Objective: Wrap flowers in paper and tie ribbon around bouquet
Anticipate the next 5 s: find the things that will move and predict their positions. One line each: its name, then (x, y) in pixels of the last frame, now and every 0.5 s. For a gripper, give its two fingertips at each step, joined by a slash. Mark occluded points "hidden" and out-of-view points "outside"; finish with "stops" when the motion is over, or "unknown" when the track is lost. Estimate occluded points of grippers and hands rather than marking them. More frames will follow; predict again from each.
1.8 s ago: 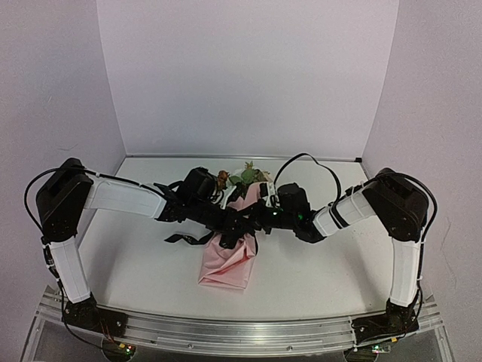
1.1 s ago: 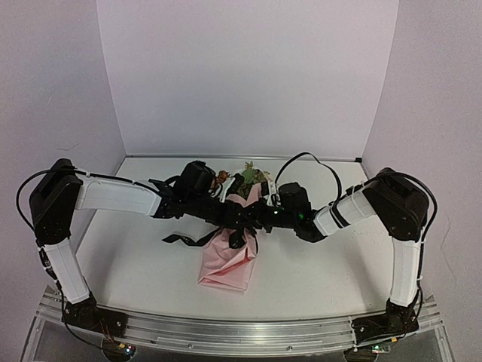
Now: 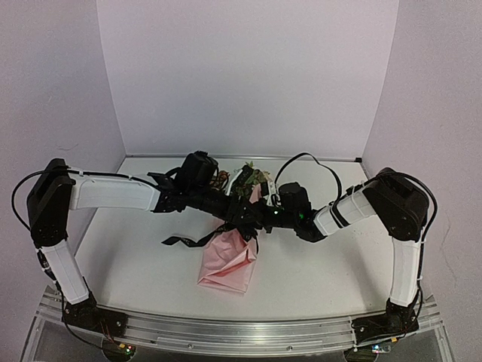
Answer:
left gripper: (255, 221)/(252, 225) (246, 220)/(242, 224) (236, 219)/(232, 223) (229, 217)/(224, 221) (231, 214)/(227, 218) (233, 210)/(230, 214) (235, 211)/(231, 215) (237, 214)/(232, 220) (238, 218)/(232, 224) (236, 210)/(231, 215) (234, 202)/(230, 206)

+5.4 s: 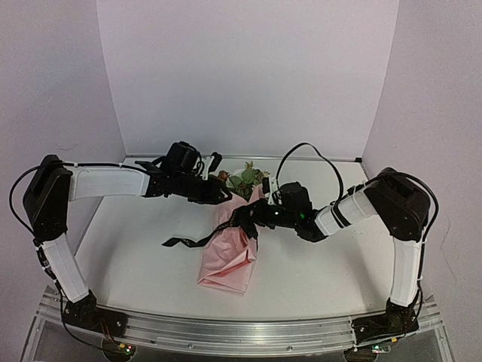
left gripper: (232, 196)/(230, 199) (235, 198)/(233, 201) (239, 201)/(236, 204) (242, 203)/(240, 206) (243, 204)/(239, 207) (242, 205)/(239, 209) (241, 206)/(238, 210) (241, 206)/(238, 210) (239, 206)/(237, 210) stops

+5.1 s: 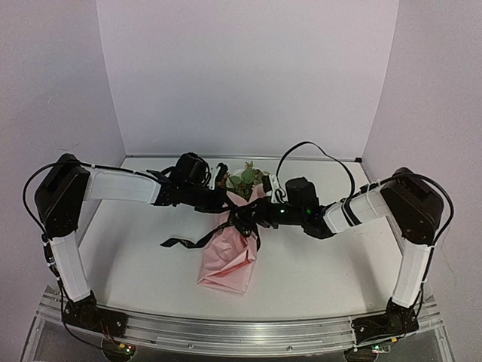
left gripper: (236, 207)/(233, 209) (231, 199)/(229, 202) (233, 200)/(231, 203) (236, 205)/(233, 208) (236, 205)/(233, 208) (236, 205)/(233, 208) (233, 208)/(230, 210) (224, 209)/(221, 212) (212, 213)/(210, 216) (212, 212)/(209, 215) (219, 206)/(217, 210)
right gripper: (237, 209)/(240, 213) (248, 210)/(252, 219) (241, 229)/(244, 236) (238, 229)/(241, 236) (233, 224)/(237, 231) (233, 228)/(236, 235) (241, 230)/(244, 236) (252, 229)/(255, 236) (261, 231)/(264, 239) (262, 236)/(264, 243) (257, 240)/(259, 246)

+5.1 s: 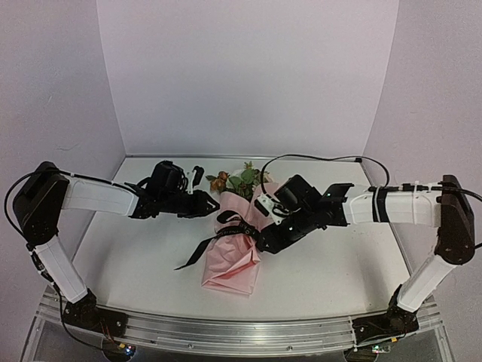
left gripper: (220, 205)/(218, 209) (226, 206)/(222, 211) (229, 210)/(223, 216) (226, 216)/(218, 225) (224, 222)/(214, 233) (224, 227)/(216, 236) (226, 225)/(222, 230) (226, 217)/(223, 222) stops
right gripper: (256, 241)/(258, 247) (256, 226)/(261, 230) (256, 220)/(264, 223) (260, 230)/(265, 235) (263, 241)/(267, 247) (267, 247)/(270, 254) (274, 248)/(278, 255) (275, 248)/(281, 254) (259, 242)/(263, 249) (275, 256)/(282, 261) (263, 252)/(268, 257)

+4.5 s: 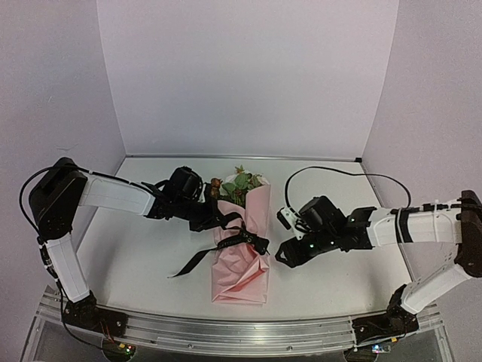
right gripper: (276, 256)/(282, 261) (264, 252)/(269, 257) (258, 249)/(263, 256) (265, 250)/(270, 260) (269, 251)/(277, 264) (271, 251)/(278, 263) (271, 251)/(278, 262) (271, 251)/(278, 262) (272, 251)/(278, 262) (280, 249)/(284, 258) (289, 246)/(291, 253)

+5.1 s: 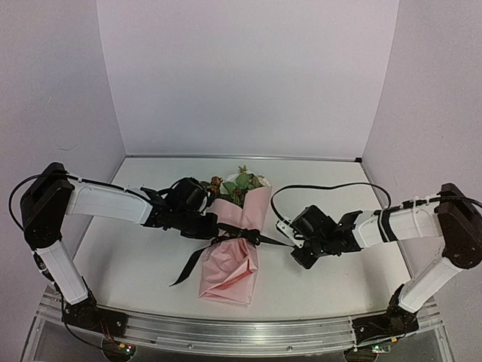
black ribbon: (230, 241) (230, 241) (230, 242) (231, 242) (234, 242) (236, 243) (240, 243) (244, 242) (246, 242) stops
left gripper: (221, 225)/(218, 230) (222, 224)/(220, 230) (224, 223)/(222, 231) (222, 224)/(220, 232) (213, 229)/(212, 236) (205, 234)/(204, 240) (200, 235)/(199, 241) (197, 234)/(196, 239) (195, 232)/(193, 237) (195, 229)/(189, 234) (195, 226)/(184, 232)
right gripper: (291, 246)/(292, 252) (278, 242)/(280, 249) (264, 239)/(268, 246) (259, 237)/(264, 245) (273, 242)/(276, 249) (286, 246)/(289, 253) (296, 245)/(298, 252) (304, 245)/(305, 252) (309, 245)/(309, 252) (306, 249)/(308, 255) (304, 252)/(307, 258)

